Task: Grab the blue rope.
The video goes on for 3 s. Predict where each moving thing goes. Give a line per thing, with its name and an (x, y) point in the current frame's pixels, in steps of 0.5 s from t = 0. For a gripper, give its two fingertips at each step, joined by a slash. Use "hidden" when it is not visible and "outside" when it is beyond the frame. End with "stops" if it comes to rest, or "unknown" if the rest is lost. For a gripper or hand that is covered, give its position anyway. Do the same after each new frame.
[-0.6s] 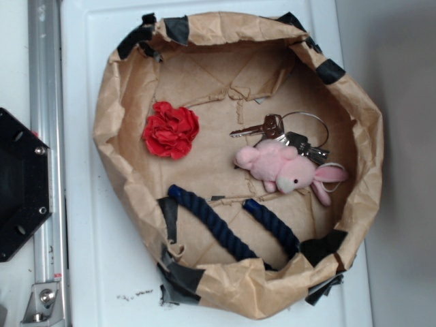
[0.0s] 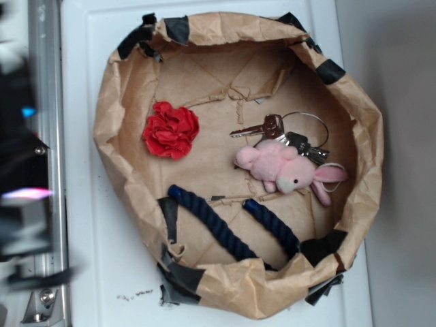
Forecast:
blue rope: (240, 230) (240, 230) (240, 230) (243, 230) (249, 229) (258, 225) (264, 215)
black robot gripper: outside outside (240, 170)/(213, 235) (248, 178)/(221, 233) (262, 192)/(235, 230) (256, 193)/(238, 214) (255, 175)/(236, 195)

